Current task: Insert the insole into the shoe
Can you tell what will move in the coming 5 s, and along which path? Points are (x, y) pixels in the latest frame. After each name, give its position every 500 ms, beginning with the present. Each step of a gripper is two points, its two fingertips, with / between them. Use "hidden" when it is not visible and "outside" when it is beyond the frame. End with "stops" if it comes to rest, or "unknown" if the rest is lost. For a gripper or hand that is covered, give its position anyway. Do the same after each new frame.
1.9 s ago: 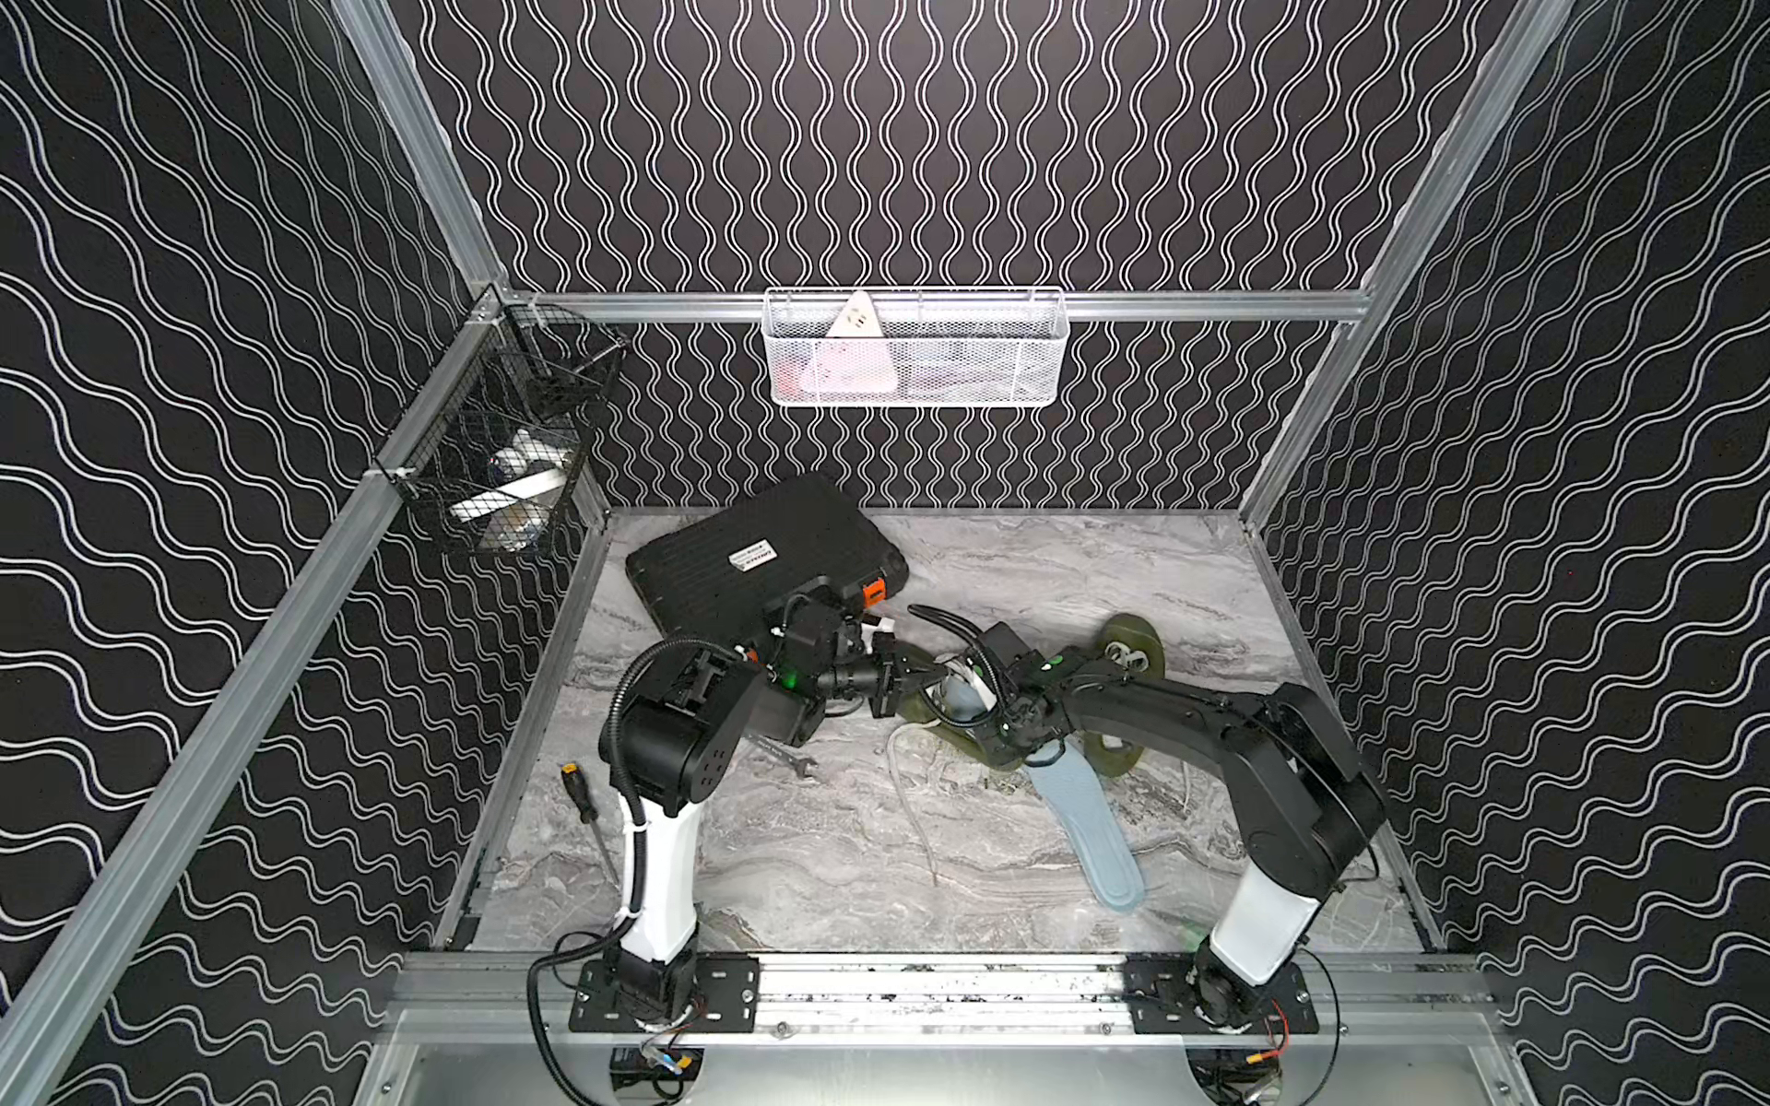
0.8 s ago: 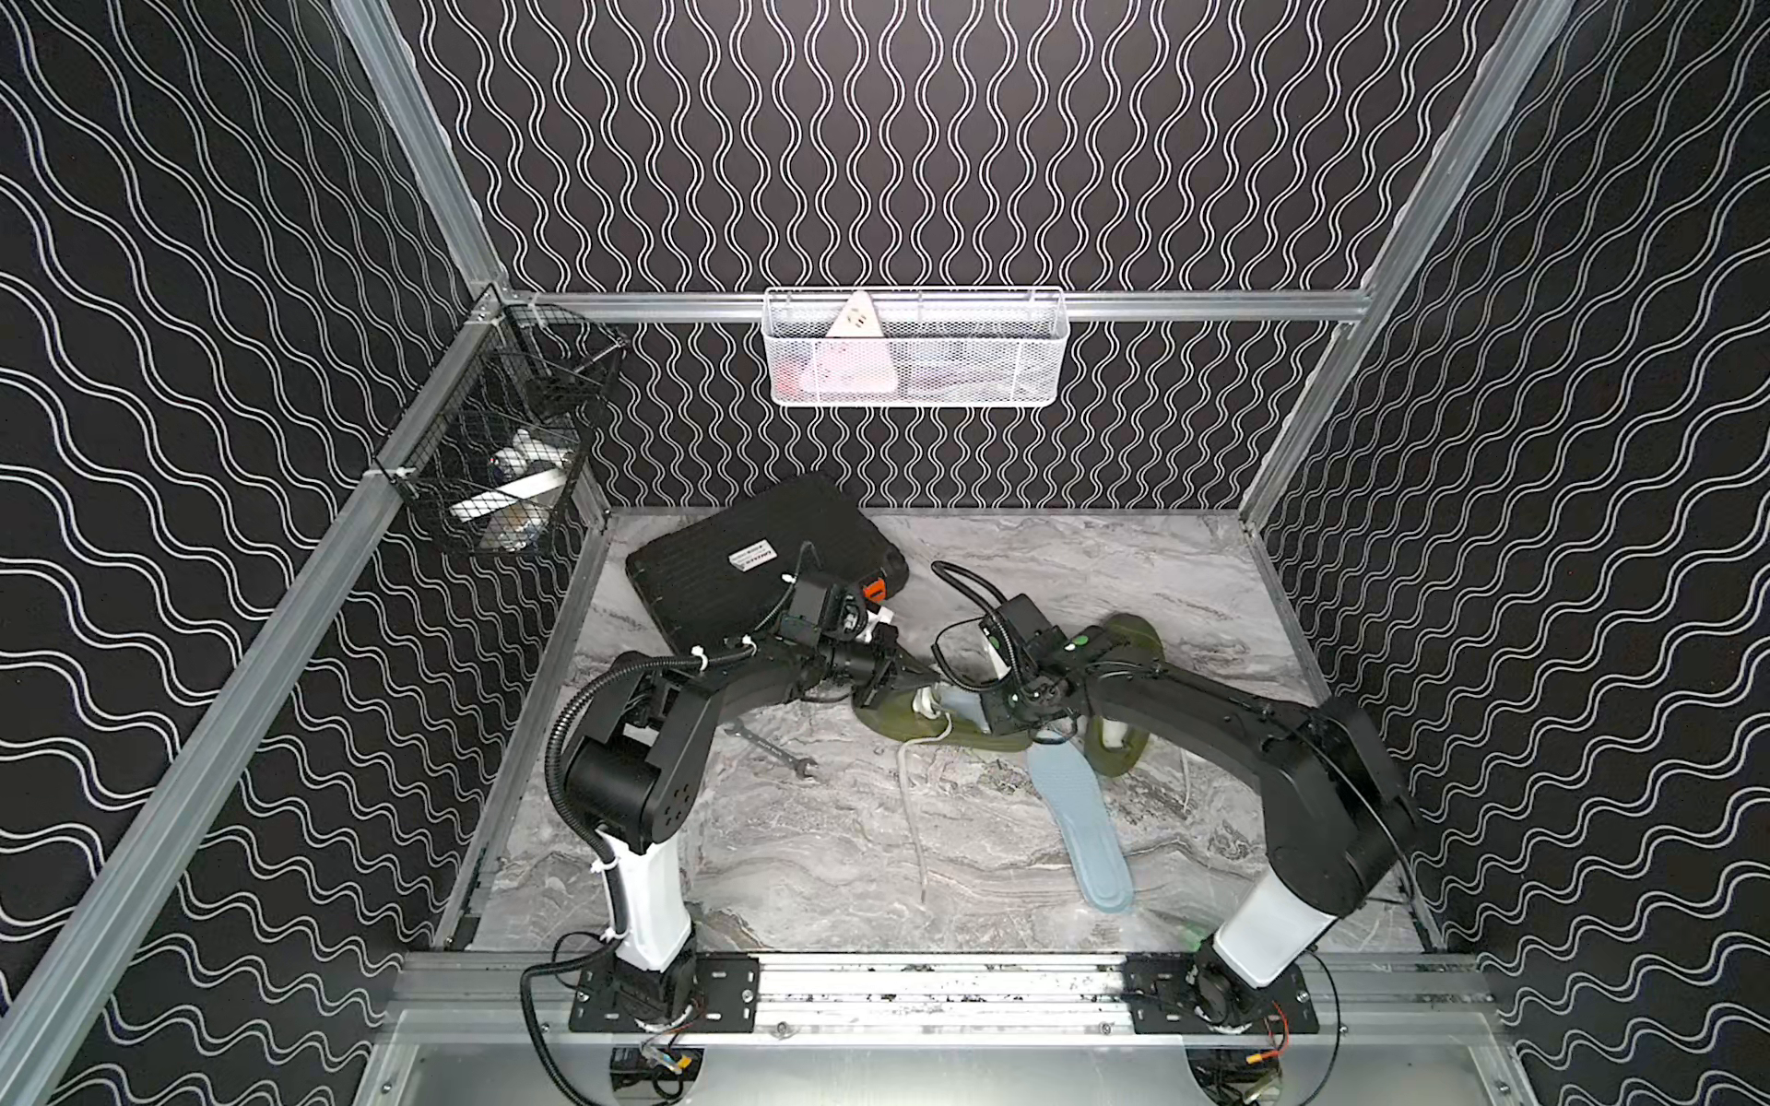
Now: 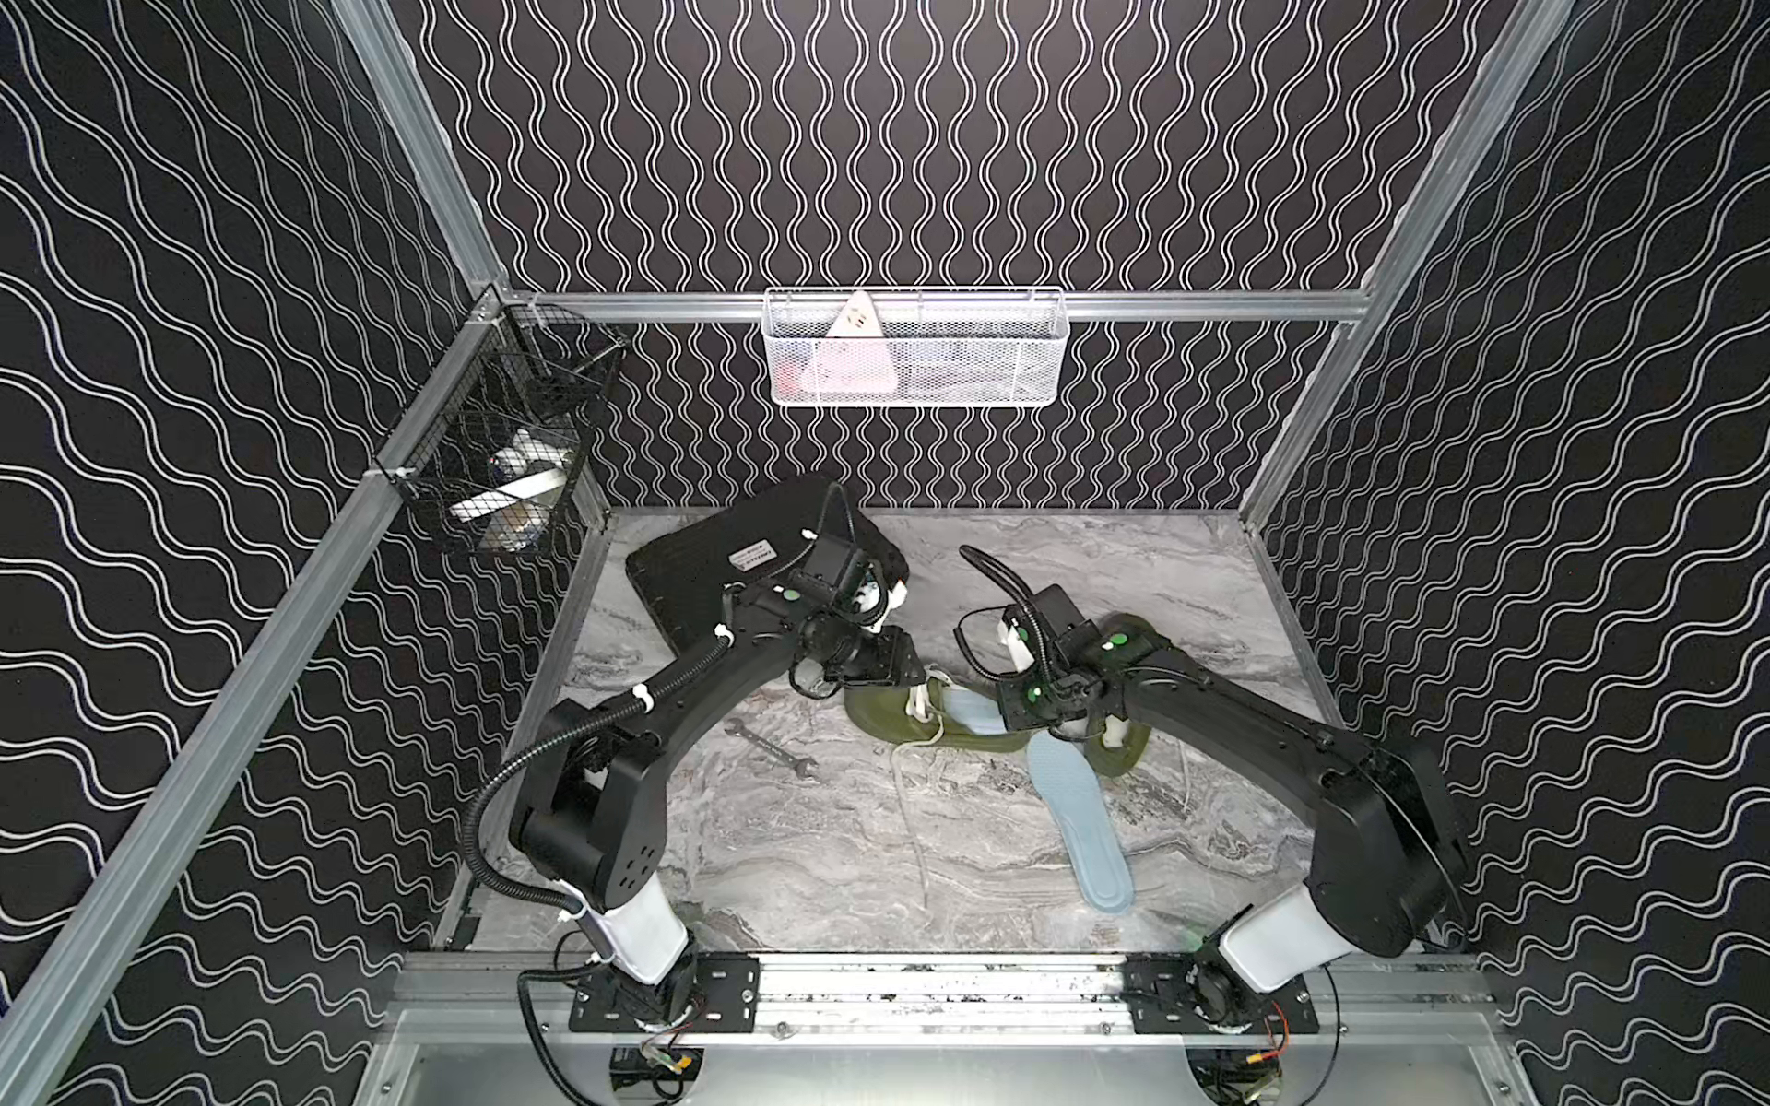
robot's left gripper: (901, 681)/(926, 680) (950, 692)/(960, 718) (969, 715)/(968, 746) (958, 717)/(955, 738) (955, 715)/(955, 717) (955, 725)/(955, 727) (952, 735)/(952, 737) stops
robot's right gripper: (1005, 711)/(1012, 710) (1060, 700)/(1072, 700) (1075, 701)/(1087, 702) (1077, 704)/(1089, 705) (1071, 706)/(1082, 707) (1010, 711)/(1018, 712) (991, 721)/(996, 721) (983, 724)/(987, 724) (978, 732)/(983, 732) (981, 714)/(1020, 706) (993, 714)/(1014, 707)

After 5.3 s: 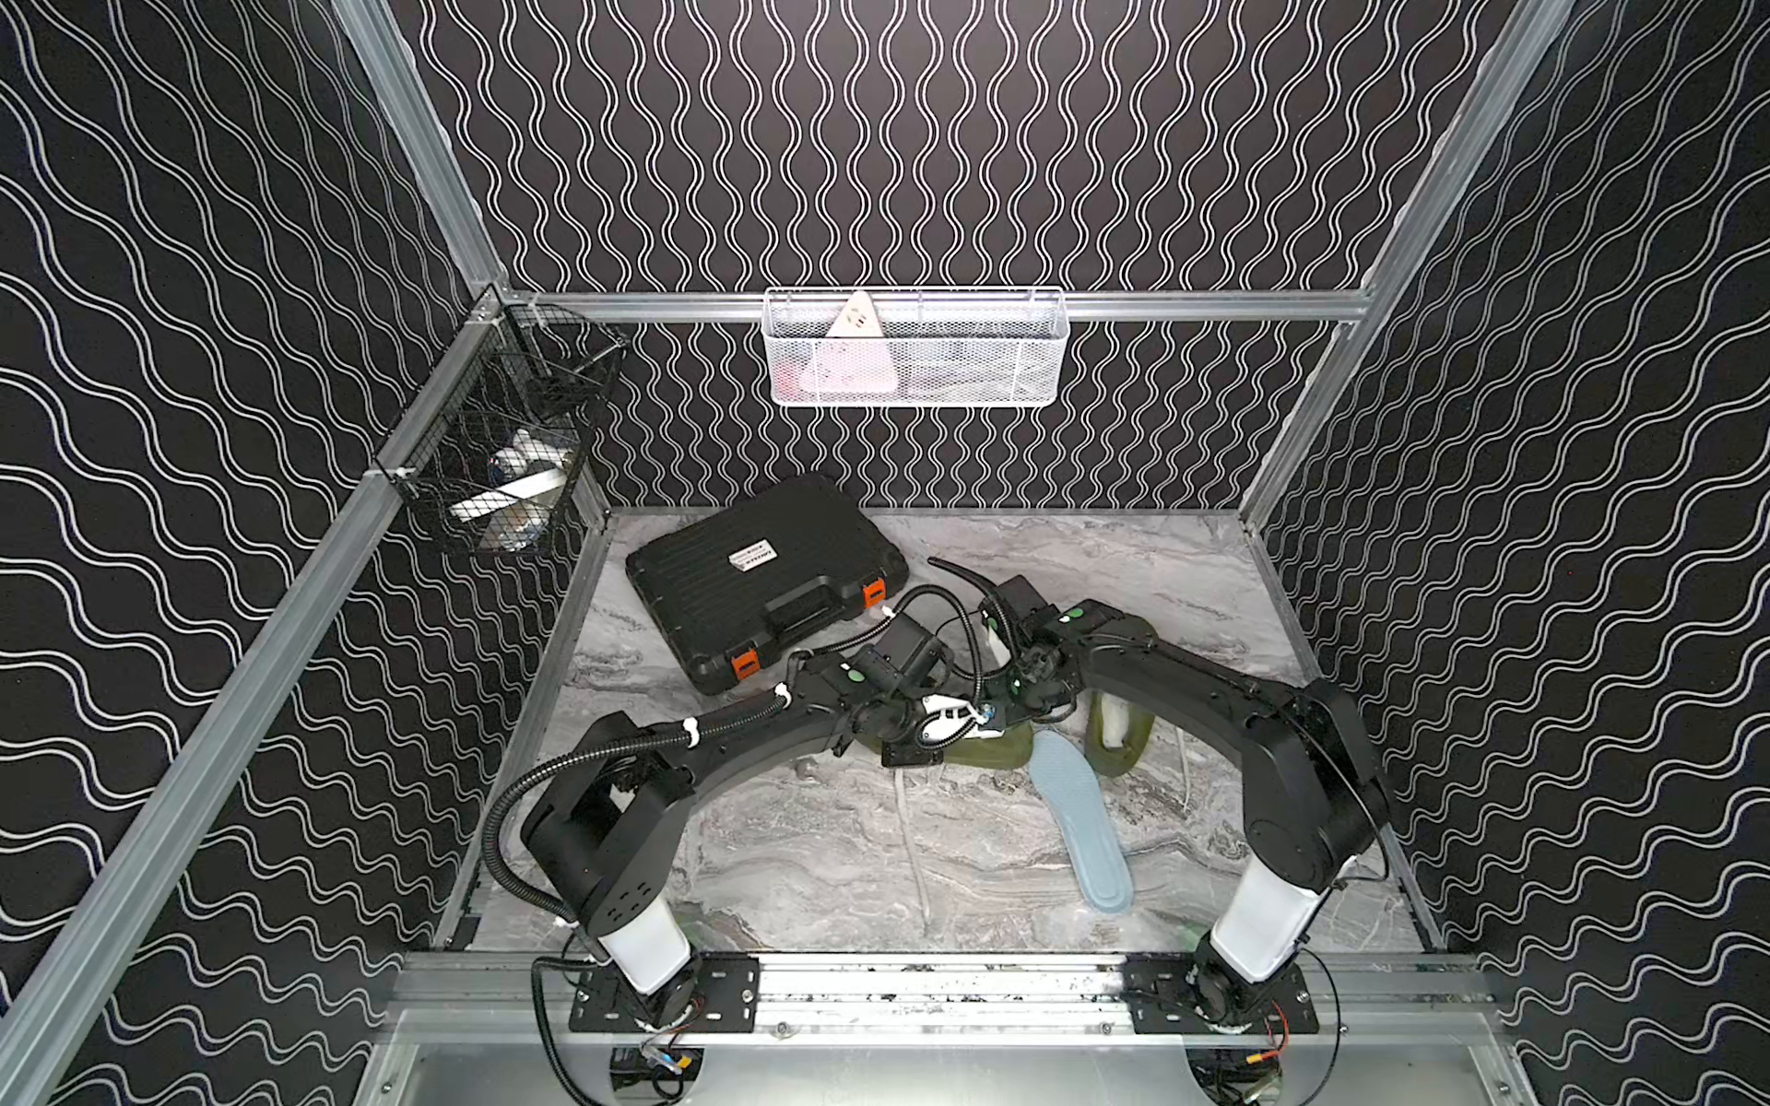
olive green shoe: (943, 730) (960, 727) (935, 722) (926, 702) (920, 686) (913, 673) stops
light blue insole: (949, 722) (962, 716) (940, 713) (932, 700) (922, 683) (909, 670) stops
robot's left gripper: (944, 738)/(944, 740) (937, 711)/(937, 714) (918, 695)/(918, 709) (903, 674)/(906, 715) (865, 629)/(907, 684) (799, 636)/(861, 661) (795, 658)/(861, 668) (847, 678)/(913, 691) (868, 685)/(932, 697) (877, 681)/(940, 692) (886, 683)/(944, 691)
robot's right gripper: (1009, 709)/(1011, 709) (1014, 734)/(1015, 734) (977, 755)/(978, 755) (964, 735)/(965, 736) (943, 722)/(944, 722) (919, 705)/(930, 710) (989, 722)/(1039, 737) (1089, 795)/(1139, 816) (1078, 817)/(1116, 830) (1080, 823)/(1094, 826) (1072, 816)/(1073, 817)

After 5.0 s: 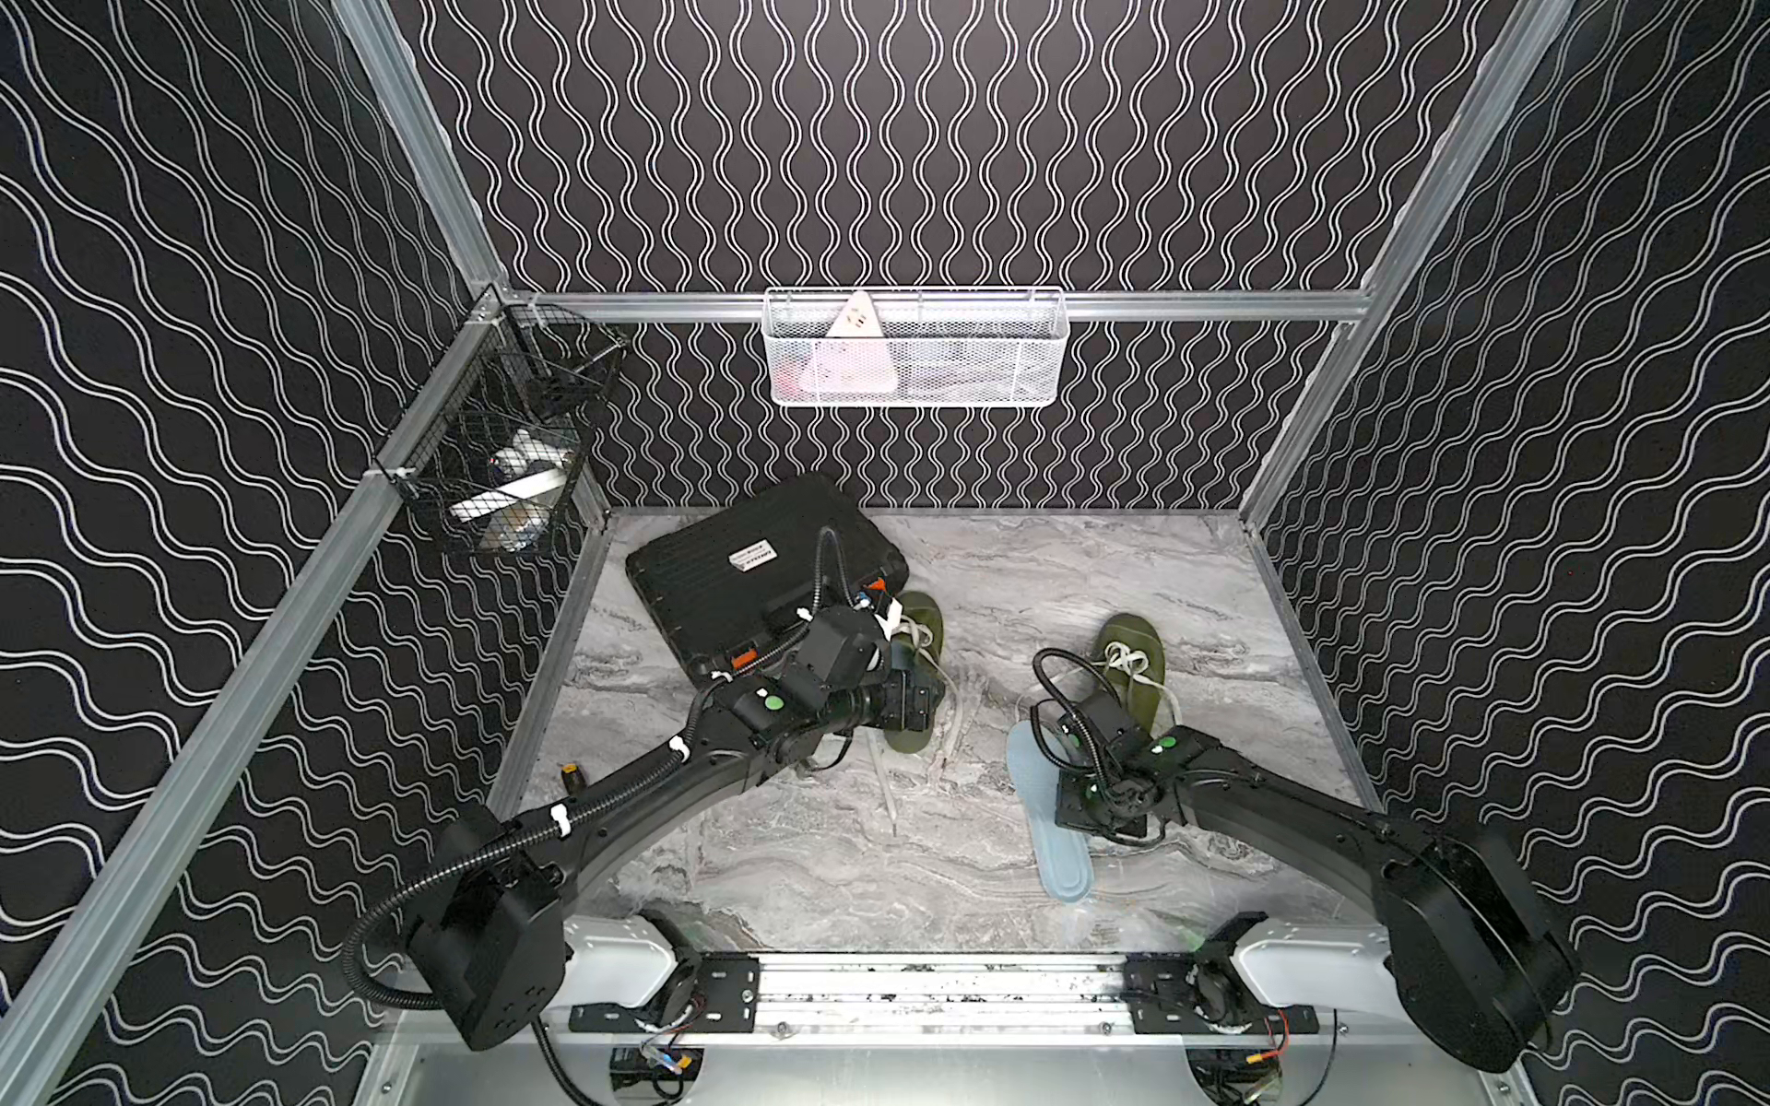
light blue insole: (1048, 807) (1043, 738) (1057, 672) (1044, 648) (1037, 653) (1033, 650) (1026, 650) (1026, 655) stops
robot's left gripper: (886, 683)/(944, 691) (921, 673)/(973, 673) (978, 642)/(1013, 633) (1012, 621)/(1039, 612) (1019, 618)/(1033, 613) (1015, 605)/(1017, 604) (1001, 619)/(1002, 617) (1001, 624)/(1002, 622) (996, 631)/(997, 629) (996, 631)/(997, 629) (991, 639)/(1004, 613)
robot's right gripper: (1072, 816)/(1073, 817) (1067, 745)/(1068, 745) (1080, 680)/(1081, 681) (1066, 657)/(1067, 657) (1059, 659)/(1060, 660) (1035, 657)/(1088, 668) (1006, 662)/(1061, 660) (987, 670)/(1044, 660) (998, 668)/(1040, 660) (994, 677)/(1039, 668) (1009, 679)/(1033, 675)

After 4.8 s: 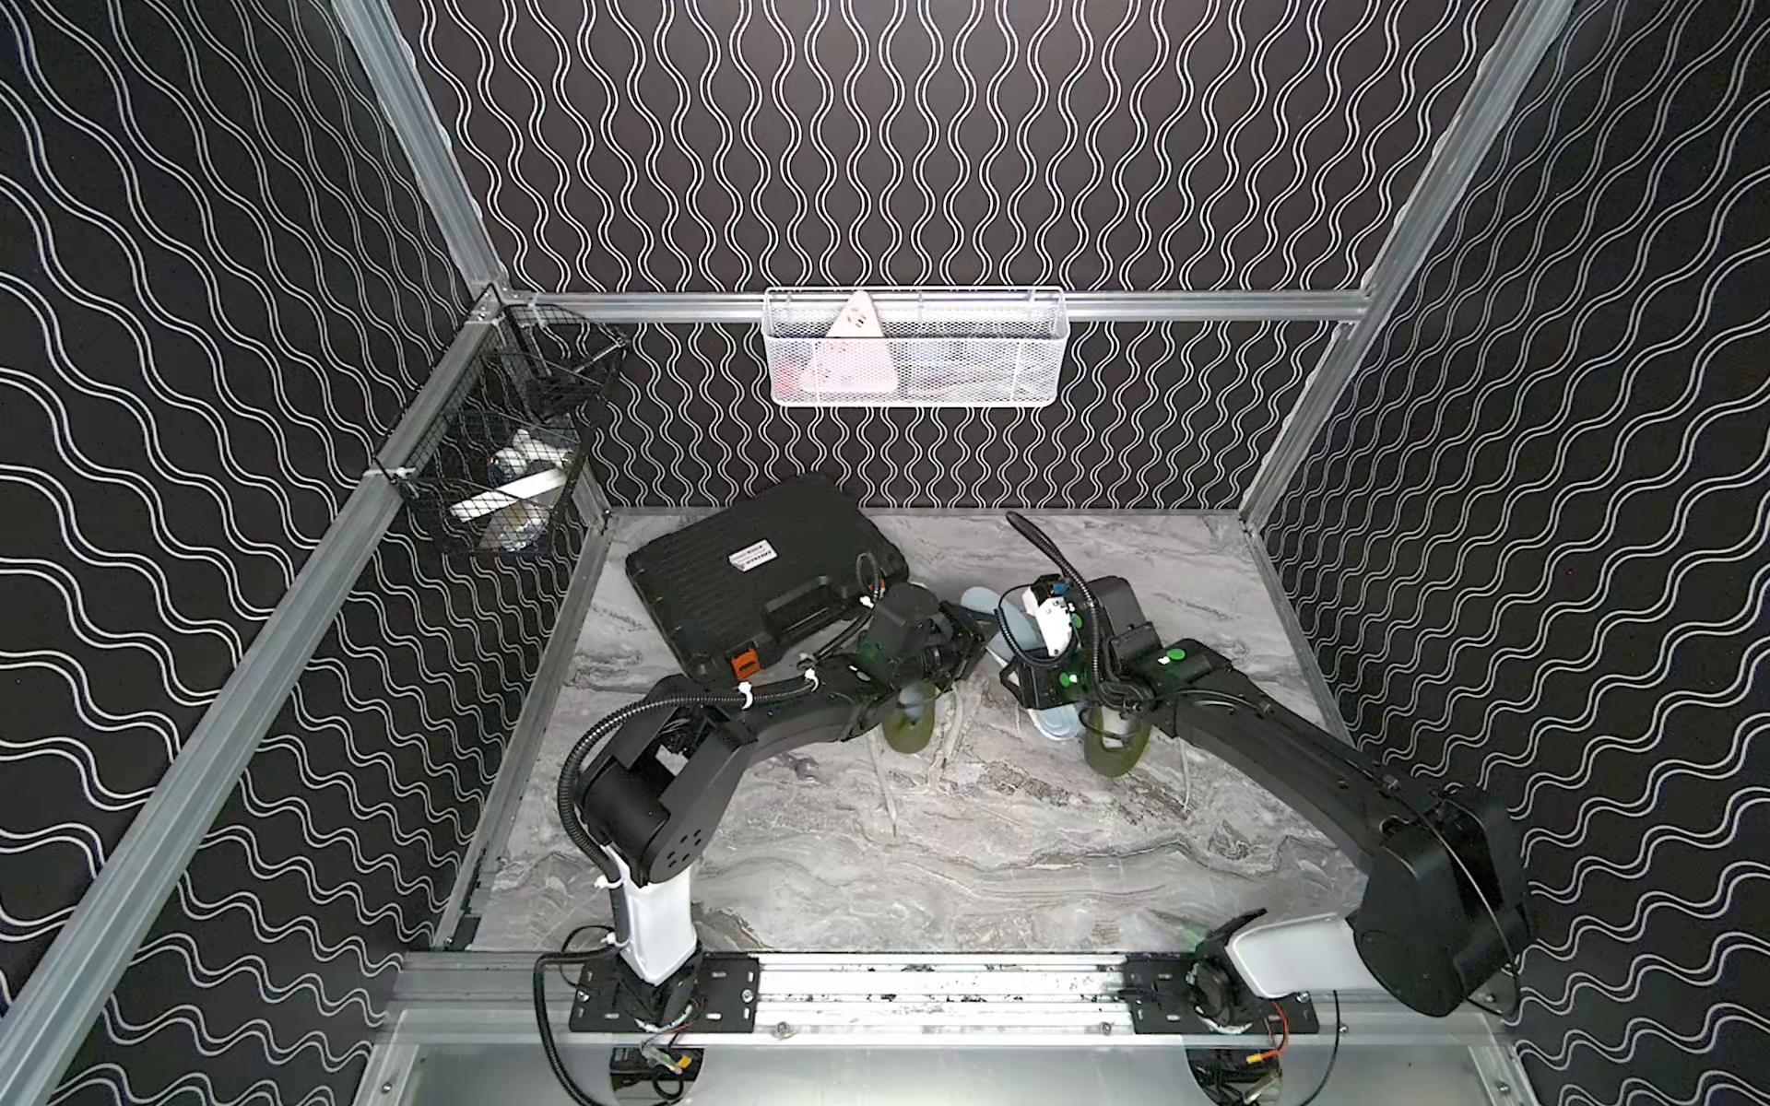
olive green shoe: (1120, 694) (1120, 694) (1120, 694) (1120, 694) (1115, 694) (1090, 699) (1066, 705) (1051, 708) stops
light blue insole: (1021, 661) (1059, 666) (1184, 633) (1206, 636) (1200, 642) (1193, 651) (1185, 661) stops
robot's left gripper: (992, 639)/(1000, 621) (980, 613)/(1003, 589) (1020, 642)/(1061, 645) (1079, 665)/(1113, 675) (1084, 677)/(1087, 678) (1017, 679)/(1019, 679) (1018, 697)/(1036, 692) (1023, 671)/(1049, 680) (1048, 692)/(1058, 722) (1043, 695)/(1041, 726) (1046, 682)/(1045, 708)
robot's right gripper: (1002, 677)/(1033, 671) (1044, 676)/(1066, 676) (1163, 644)/(1182, 651) (1185, 646)/(1203, 655) (1182, 655)/(1197, 662) (1169, 676)/(1180, 682) stops

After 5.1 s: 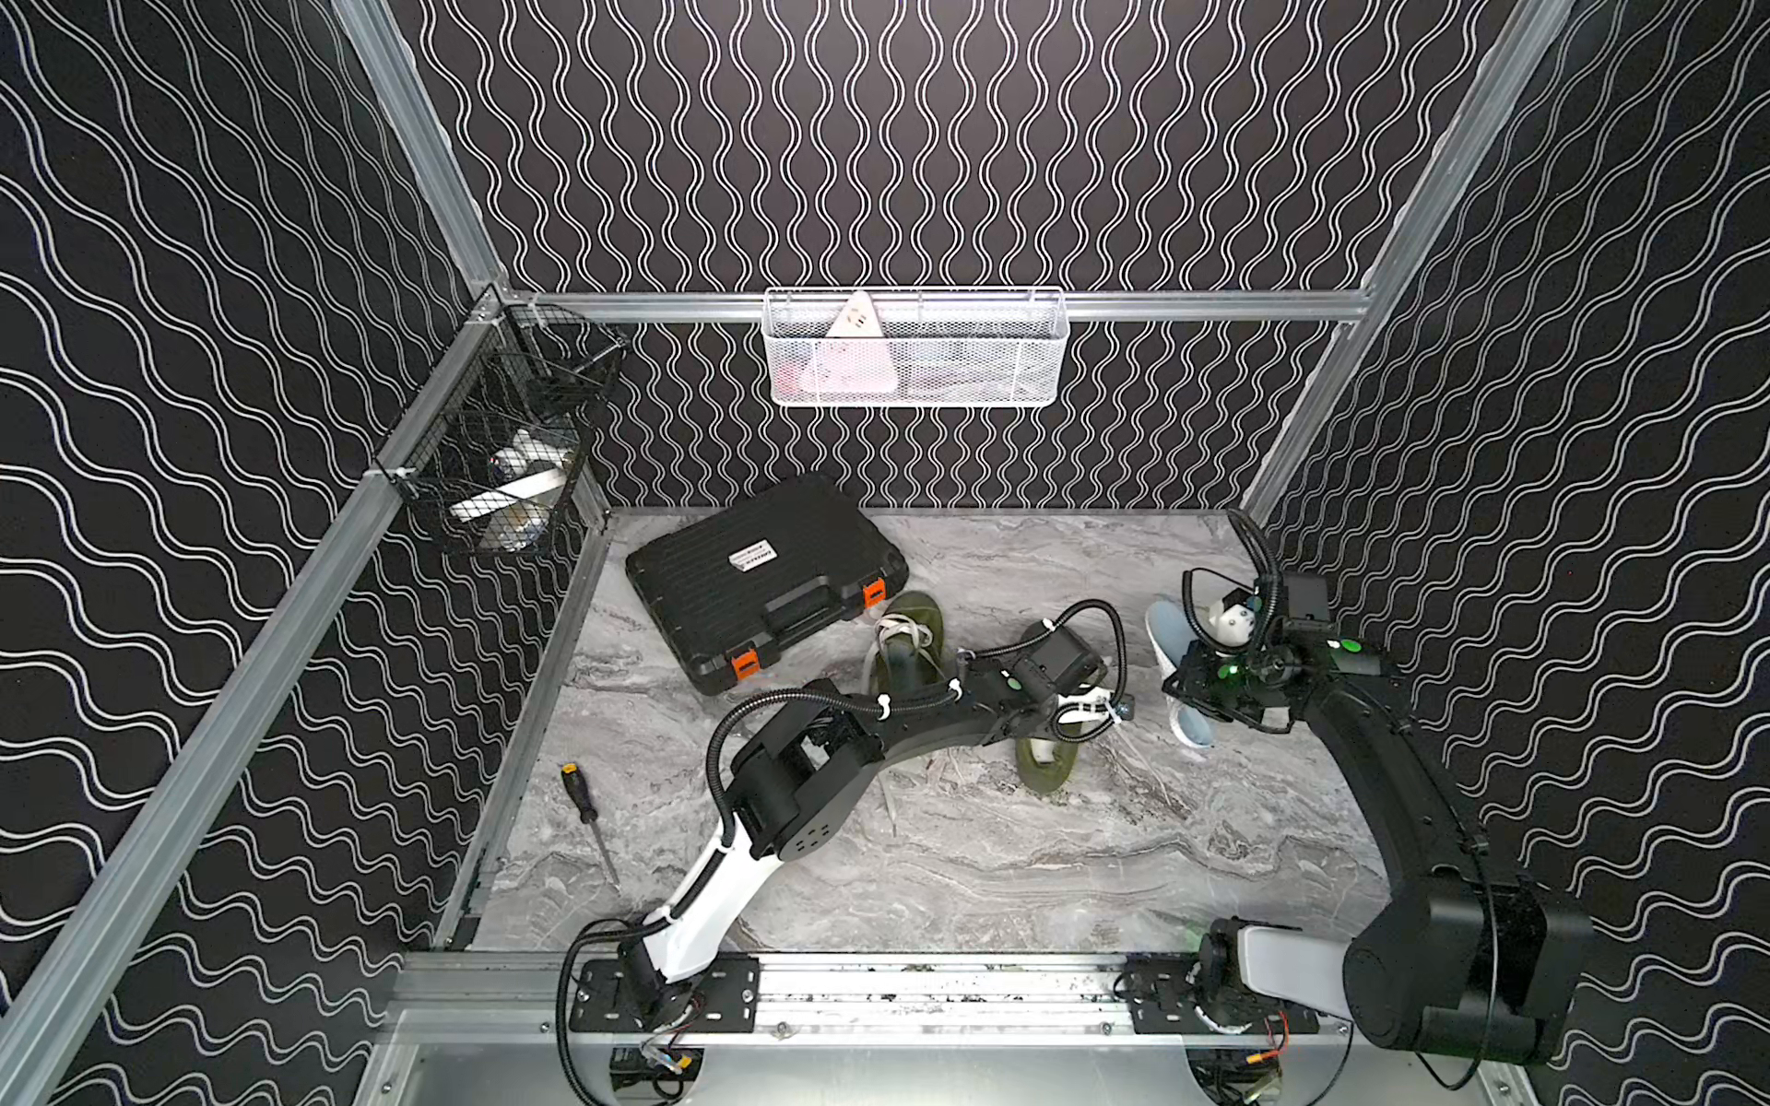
olive green shoe: (1048, 708) (1051, 731) (1036, 738) (1031, 735) (1025, 719) (1008, 703) stops
light blue insole: (1181, 672) (1183, 672) (1176, 676) (1149, 685) (1116, 697) (1084, 712) (1068, 725) stops
robot's left gripper: (1049, 683)/(1048, 697) (1052, 694)/(1052, 697) (1025, 695)/(1026, 696) (1029, 687)/(1030, 688) (1023, 679)/(1024, 680) (1006, 663)/(1007, 664) (1005, 653)/(1006, 654) (1009, 654)/(1010, 654) (1017, 659)/(1018, 659) stops
robot's right gripper: (1166, 686)/(1177, 692) (1167, 685)/(1178, 690) (1164, 691)/(1174, 695) (1141, 702)/(1152, 705) (1110, 721)/(1122, 723) (1082, 734)/(1093, 733) (1066, 752)/(1076, 750) (1078, 745)/(1087, 744) (1066, 729)/(1072, 726) stops

